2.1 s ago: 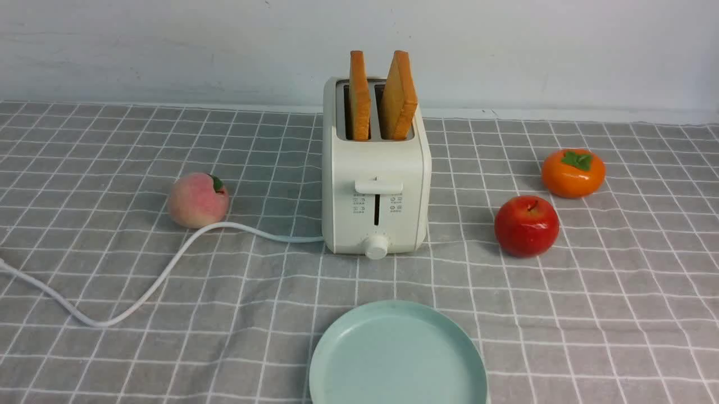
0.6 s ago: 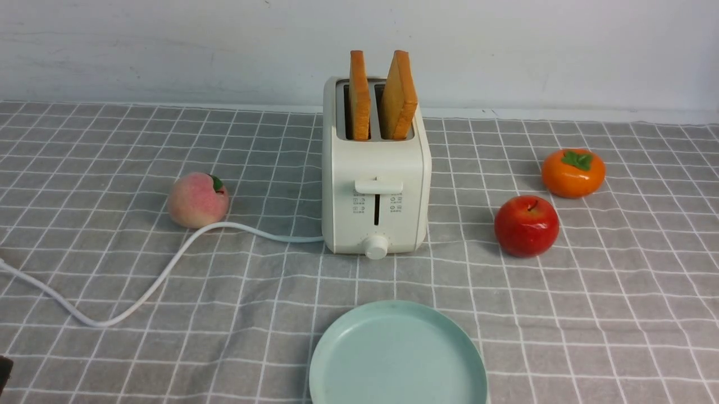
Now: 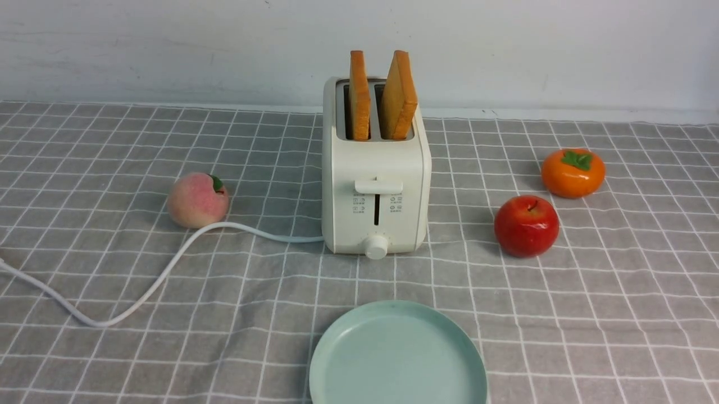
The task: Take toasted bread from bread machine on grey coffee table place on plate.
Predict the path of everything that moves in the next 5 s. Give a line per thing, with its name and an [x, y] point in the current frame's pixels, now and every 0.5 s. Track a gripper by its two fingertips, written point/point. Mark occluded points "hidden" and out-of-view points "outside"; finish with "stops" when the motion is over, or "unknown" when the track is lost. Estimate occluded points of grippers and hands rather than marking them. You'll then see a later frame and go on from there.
toast slice: [359, 101] [359, 101] [359, 101] [359, 94] [354, 60] [371, 133] [410, 304] [420, 355] [405, 364] [398, 368] [398, 368]
toast slice: [399, 101] [399, 101] [399, 101] [399, 101] [399, 101] [399, 101] [399, 101] [399, 101] [399, 101] [399, 101] [433, 84]
robot's left gripper: outside [182, 110]/[182, 110] [326, 88]/[334, 87] [329, 104]/[378, 97] [357, 99]/[362, 98] [319, 39]/[327, 39] [387, 301]/[393, 301] [389, 349]/[401, 347] [292, 315]/[319, 322] [202, 231]/[202, 231] [101, 392]/[101, 392]
robot's right gripper: outside [697, 316]/[699, 316] [698, 313]/[702, 312] [698, 311]/[703, 311] [697, 311]/[704, 311] [697, 311]/[705, 311] [697, 311]/[707, 311] [699, 313]/[710, 312] [708, 216]/outside [544, 116]/[566, 119] [400, 77]/[435, 81]

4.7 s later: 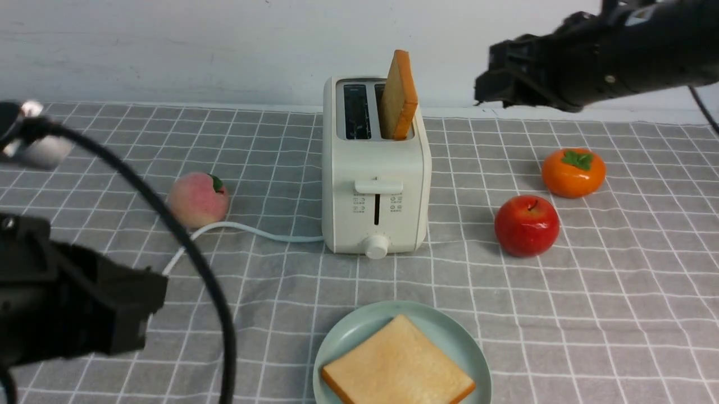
toast slice: [399, 101] [455, 73] [511, 46] [513, 103] [435, 287] [406, 338] [401, 350] [415, 353] [421, 359] stops
robot's left gripper: [157, 288]/[157, 288] outside outside outside outside outside outside outside outside [10, 349]/[10, 349] [15, 292]/[15, 292]
robot's right gripper: [471, 86]/[497, 90] [384, 90]/[416, 93] [451, 13]/[460, 11] [540, 70]/[549, 69] [439, 298]/[445, 298] [427, 297]/[435, 298] [405, 327]/[422, 331] [425, 304]/[445, 303] [487, 243]/[504, 237] outside outside

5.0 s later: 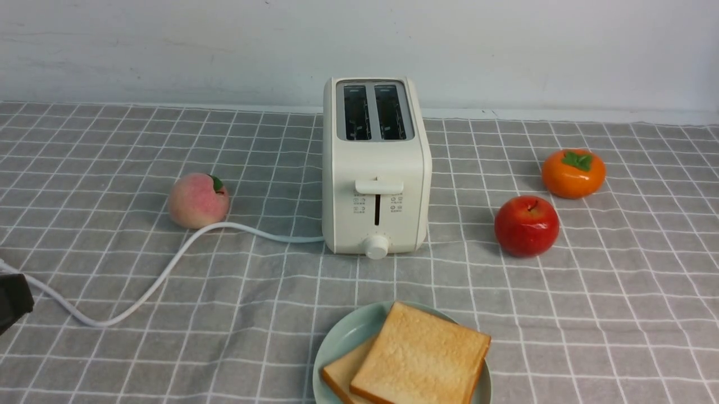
robot's left gripper: [15, 292]/[15, 292] [25, 304]/[26, 304] [24, 324]/[27, 324] outside outside stops

